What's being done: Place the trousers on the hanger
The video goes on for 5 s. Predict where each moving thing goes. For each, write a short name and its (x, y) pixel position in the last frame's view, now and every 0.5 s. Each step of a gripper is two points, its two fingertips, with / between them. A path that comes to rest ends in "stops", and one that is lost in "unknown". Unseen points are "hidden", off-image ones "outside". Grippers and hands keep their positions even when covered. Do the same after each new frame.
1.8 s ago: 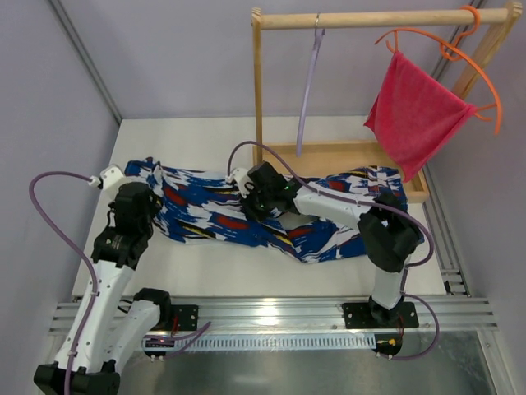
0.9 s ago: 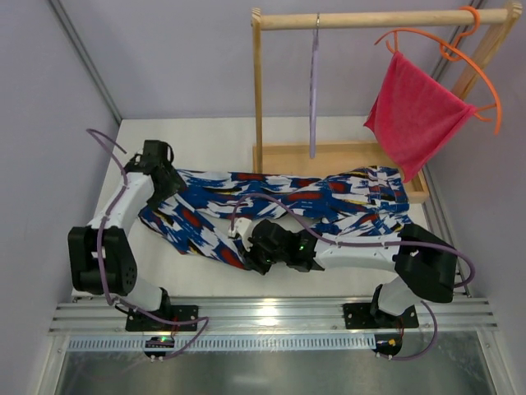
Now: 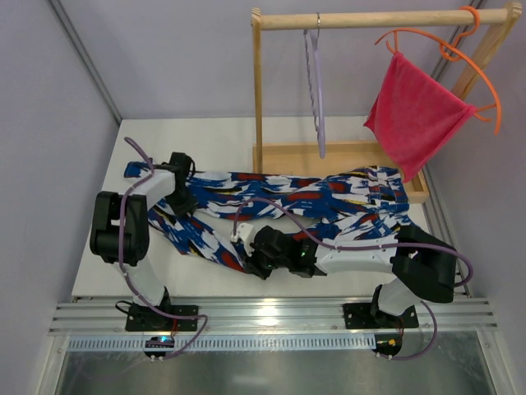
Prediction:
robot's left gripper: (186, 218)/(191, 215) (168, 222)/(168, 222) (141, 221)/(148, 208) (151, 241)/(164, 224) (139, 251)/(152, 231) (143, 246)/(144, 245) (127, 216)/(127, 216) (113, 247)/(116, 242) (116, 251)/(123, 237) (147, 247)/(152, 232) (149, 239)/(151, 231)
robot's right gripper: (246, 270)/(246, 270) (249, 272)/(249, 272) (253, 281)/(253, 281) (249, 282)/(255, 273) (229, 241)/(236, 231) (235, 250)/(236, 249) (236, 222)/(236, 222) (234, 219)/(234, 219) (241, 217)/(241, 217) (240, 224)/(240, 224) (242, 227)/(242, 227)

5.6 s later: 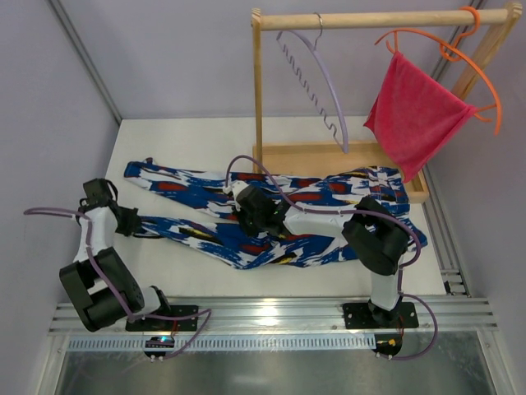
robot's left gripper: (140, 226)/(140, 226) (127, 250)/(127, 250) (129, 258)/(130, 252) (120, 261)/(125, 241) (131, 250)/(132, 249) (112, 246)/(118, 230) (114, 272)/(117, 256) (119, 269)/(120, 265) (117, 244)/(117, 244) (128, 204)/(129, 202) (130, 209)/(130, 209)
robot's right gripper: (243, 227)/(243, 227) (239, 222)/(239, 222) (241, 236)/(250, 230) (251, 261)/(259, 253) (262, 272)/(268, 266) (261, 272)/(267, 266) (260, 273)/(266, 267) (261, 272)/(267, 267) (259, 271)/(265, 265) stops

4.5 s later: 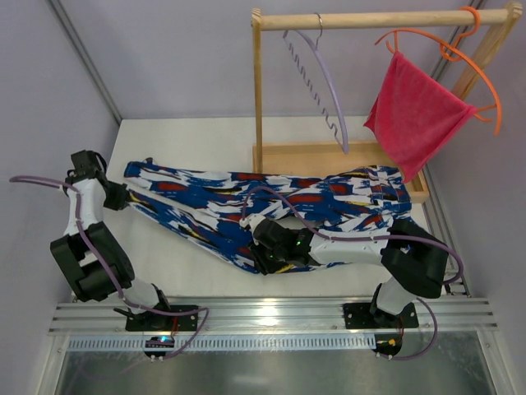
robot's left gripper: (128, 204)/(129, 202) (130, 209)/(130, 209) (117, 229)/(117, 229) (123, 248)/(123, 248) (120, 250)/(120, 250) (114, 252)/(114, 252) (106, 253)/(106, 253) (101, 251)/(107, 232) (114, 260)/(122, 240) (113, 274)/(120, 253) (127, 266)/(128, 265)
robot's right gripper: (256, 268)/(263, 262) (257, 267)/(264, 261) (260, 267)/(266, 261) (262, 280)/(272, 266) (267, 267)/(267, 267) (288, 264)/(288, 264) (289, 267)/(289, 267) (294, 274)/(305, 266) (272, 266)/(280, 253) (246, 294)/(248, 279) (249, 277)/(249, 277)

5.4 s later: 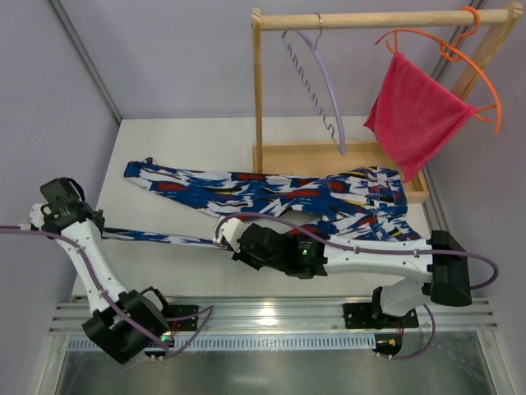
blue patterned trousers: (291, 210) (292, 210) (285, 212) (277, 214) (274, 213) (274, 212) (274, 212) (274, 212) (275, 212) (276, 215) (279, 222)
robot's left gripper: (99, 232)/(99, 232) (94, 240)/(94, 240) (89, 242)/(89, 242) (112, 221)/(112, 221) (104, 206)/(112, 197) (116, 243)/(125, 230) (122, 238)/(126, 228) (125, 229)/(125, 229) (117, 233)/(117, 233) (107, 238)/(107, 238) (102, 229)/(102, 229)
robot's right gripper: (241, 249)/(241, 249) (248, 253)/(248, 253) (250, 245)/(250, 245) (237, 221)/(238, 221) (245, 206)/(253, 200) (303, 214)/(315, 219) (379, 233)/(385, 243) (396, 249)/(399, 257) (405, 246)/(405, 246) (409, 246)/(409, 246) (409, 234)/(419, 250)

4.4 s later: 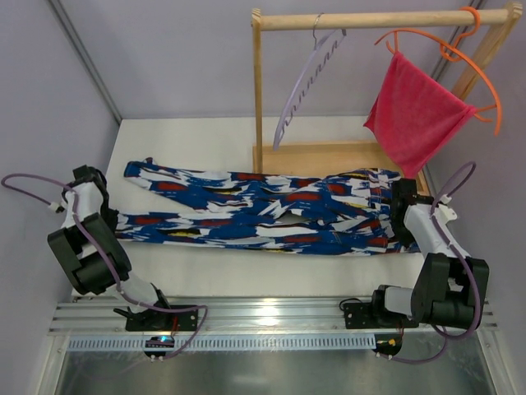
blue patterned trousers: (275, 213) (279, 222) (277, 223) (280, 222) (287, 219) (291, 220) (293, 222) (288, 227) (281, 227) (279, 223) (281, 221)
robot's left gripper: (110, 237)/(110, 237) (101, 230)/(101, 230) (110, 225)/(110, 225) (111, 224)/(111, 224) (108, 224)/(108, 224) (104, 224)/(104, 224) (95, 212)/(95, 212) (103, 216)/(103, 216) (118, 201)/(118, 201) (129, 173)/(129, 173) (136, 154)/(136, 153)
robot's right gripper: (409, 245)/(409, 245) (407, 232)/(418, 247) (401, 255)/(407, 271) (412, 258)/(412, 259) (441, 255)/(441, 255) (455, 256)/(455, 257) (464, 261)/(464, 261) (458, 265)/(458, 265) (441, 249)/(441, 250) (436, 240)/(437, 240) (438, 228)/(438, 228)

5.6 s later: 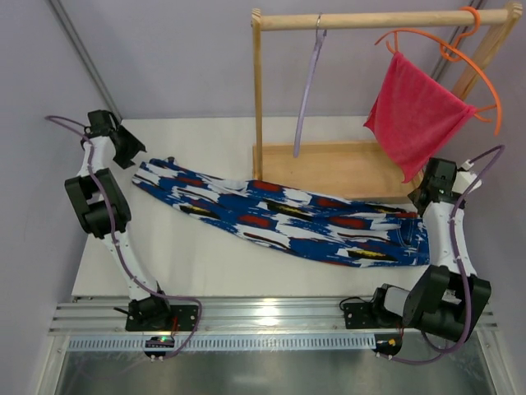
blue patterned trousers: (283, 219) (283, 219) (283, 220) (284, 224) (277, 232) (275, 238) (277, 243) (280, 249) stops
robot's left gripper: (136, 163)/(146, 151) (142, 177)/(154, 166) (147, 177)/(147, 177) (131, 196)/(131, 195) (113, 216)/(113, 215) (113, 222)/(114, 222) (113, 226)/(113, 226) (101, 237)/(114, 222) (116, 209)/(131, 192) (114, 217)/(126, 200) (110, 228)/(120, 212)
robot's right gripper: (420, 202)/(432, 215) (379, 179)/(399, 193) (353, 199)/(373, 210) (322, 222)/(342, 228) (374, 215)/(390, 235) (415, 243)/(423, 267) (423, 260)/(423, 260) (435, 255)/(439, 270) (428, 211)/(436, 230) (417, 220)/(422, 231) (425, 228)/(425, 228)

